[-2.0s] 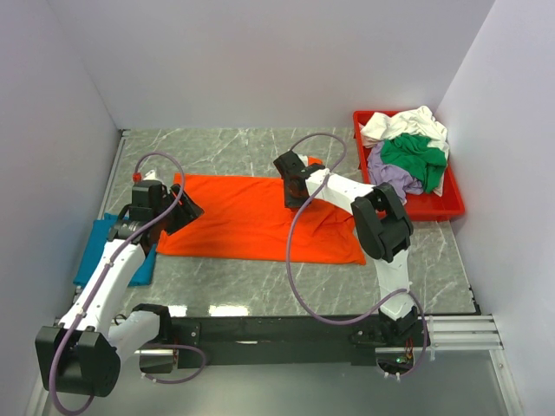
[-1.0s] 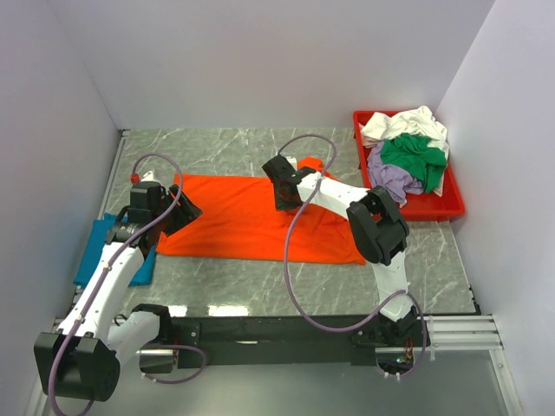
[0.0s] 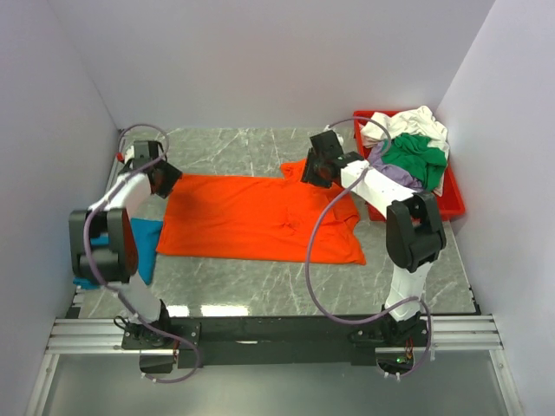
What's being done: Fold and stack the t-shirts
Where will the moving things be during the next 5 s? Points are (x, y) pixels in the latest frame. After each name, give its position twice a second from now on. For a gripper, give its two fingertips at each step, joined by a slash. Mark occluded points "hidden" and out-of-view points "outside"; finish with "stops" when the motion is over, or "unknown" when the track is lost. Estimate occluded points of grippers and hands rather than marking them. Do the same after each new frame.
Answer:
robot's left gripper: (173, 189)/(181, 177) (178, 177)/(185, 168) (175, 177)/(181, 170) (179, 177)/(180, 175) (180, 175)/(181, 175) (181, 175)/(181, 175) (181, 174)/(181, 174) (179, 169)/(179, 169) (174, 174)/(174, 174) (177, 180)/(177, 180) (173, 192)/(173, 192)
robot's right gripper: (303, 181)/(313, 184) (313, 176)/(323, 179) (325, 179)/(335, 183) (321, 171)/(331, 177) (321, 162)/(331, 167) (316, 159)/(324, 164) (318, 163)/(318, 163) (320, 142)/(320, 142) (324, 148)/(324, 148) (325, 173)/(325, 173) (334, 196)/(334, 196)

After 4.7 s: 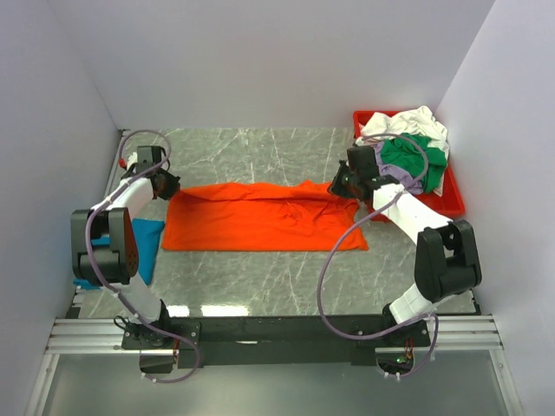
robot's left gripper: (177, 188)/(177, 188) (167, 194)/(167, 194) (168, 204)/(169, 201) (167, 206)/(175, 191) (181, 204)/(191, 189) (182, 205)/(192, 191) (193, 210)/(204, 197) (246, 204)/(260, 199) (281, 203)/(293, 201) (281, 220)/(288, 220) (274, 223)/(288, 222)
robot's right gripper: (329, 189)/(329, 189) (335, 201)/(335, 201) (332, 211)/(336, 213) (316, 187)/(326, 191) (302, 199)/(313, 200) (301, 214)/(301, 214) (289, 219)/(301, 220) (323, 216)/(330, 217) (327, 245)/(329, 245) (323, 242)/(325, 242) (326, 236)/(333, 238)

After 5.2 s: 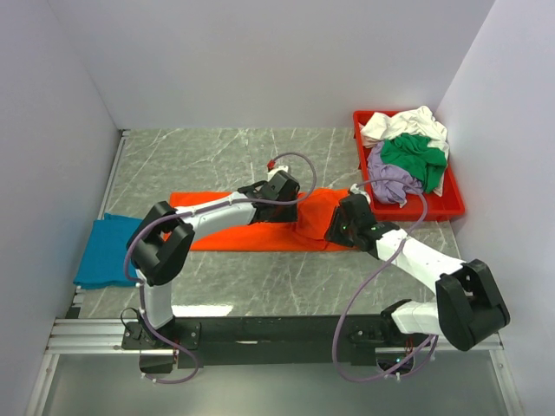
robot's left gripper: (280, 218)/(295, 217) (287, 222)/(294, 222) (284, 229)/(284, 229) (284, 229)/(284, 229) (287, 226)/(287, 226) (278, 227)/(287, 226) (232, 187)/(238, 183) (216, 191)/(220, 186) (213, 198)/(217, 194) (211, 200)/(215, 194) (190, 193)/(195, 186)
robot's right gripper: (326, 236)/(333, 238) (323, 237)/(328, 239) (318, 238)/(325, 240) (318, 244)/(325, 246) (329, 236)/(329, 236) (327, 233)/(339, 236) (346, 186)/(355, 192) (341, 193)/(350, 198) (347, 191)/(347, 191) (356, 185)/(356, 186) (343, 187)/(352, 192)

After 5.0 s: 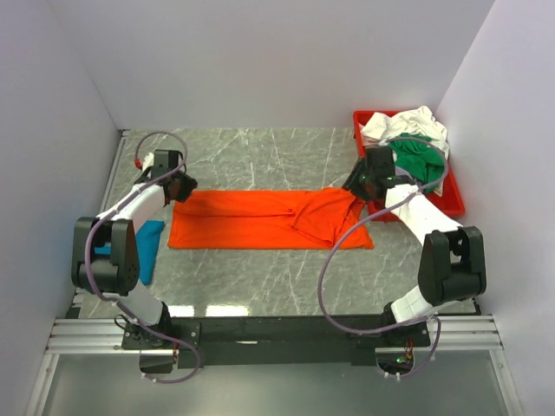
robot's left gripper: (190, 193)/(195, 186) (178, 217)/(181, 212) (175, 210)/(182, 200) (219, 215)/(223, 213) (233, 228)/(237, 227) (266, 247)/(269, 246) (263, 236)/(273, 232) (219, 234)/(223, 232) (229, 252)/(232, 252) (259, 272)/(261, 271) (256, 248)/(260, 247)
robot's right gripper: (343, 187)/(352, 192) (323, 221)/(332, 225) (327, 229)/(336, 233) (322, 202)/(331, 206) (319, 200)/(328, 203) (304, 176)/(312, 177) (287, 177)/(299, 177) (302, 165)/(314, 168) (307, 185)/(318, 188) (307, 173)/(318, 173) (306, 172)/(319, 173)

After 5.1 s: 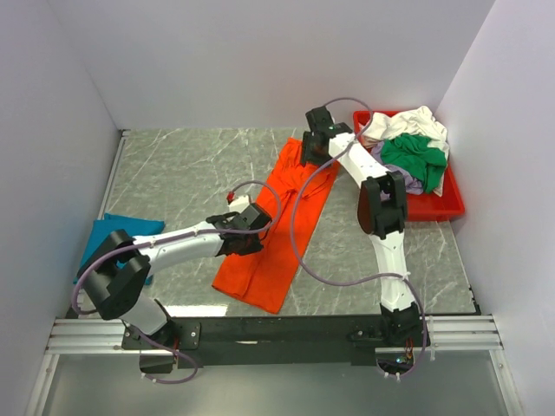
orange t-shirt: (278, 226) (283, 236) (283, 250) (282, 244) (281, 240) (281, 240) (280, 238) (276, 226) (271, 216) stops
robot's left gripper: (252, 248)/(256, 247) (258, 270)/(261, 269) (259, 295)/(265, 295) (250, 212)/(260, 208) (249, 183)/(261, 178) (259, 170)/(270, 167) (261, 166)/(265, 164) (240, 149)/(244, 146) (219, 149)/(230, 139) (223, 234)/(230, 229) (221, 284)/(228, 278)
robot's right gripper: (305, 166)/(318, 168) (294, 167)/(306, 170) (288, 189)/(301, 191) (282, 174)/(295, 176) (294, 158)/(308, 161) (311, 175)/(324, 179) (313, 175)/(316, 176) (301, 163)/(315, 168) (310, 175)/(324, 181) (315, 250)/(326, 254) (302, 290)/(310, 293)

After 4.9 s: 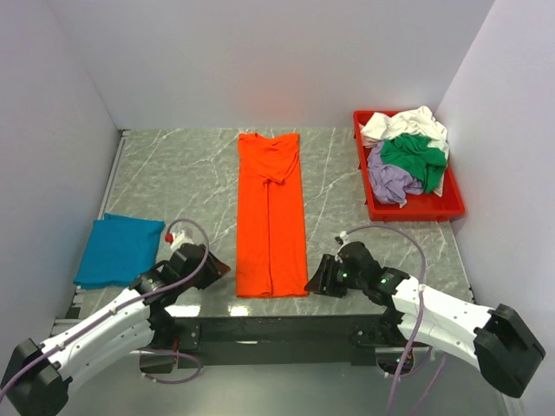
orange t-shirt: (271, 216) (271, 216) (271, 216) (271, 216) (270, 218) (269, 204) (269, 193) (269, 188) stops
robot's left gripper: (221, 274)/(228, 268) (227, 289)/(235, 283) (232, 292)/(239, 287) (238, 297)/(241, 295) (238, 302)/(238, 302) (241, 252)/(241, 252) (243, 201)/(243, 201) (242, 189)/(242, 189) (242, 185)/(242, 185) (232, 185)/(240, 180) (258, 212)/(258, 212)
robot's right gripper: (305, 287)/(313, 290) (301, 289)/(308, 292) (302, 290)/(308, 292) (304, 293)/(305, 294) (302, 294)/(302, 294) (291, 249)/(291, 249) (294, 206)/(294, 206) (298, 197)/(298, 197) (298, 191)/(298, 191) (300, 187)/(307, 191) (260, 192)/(266, 194)

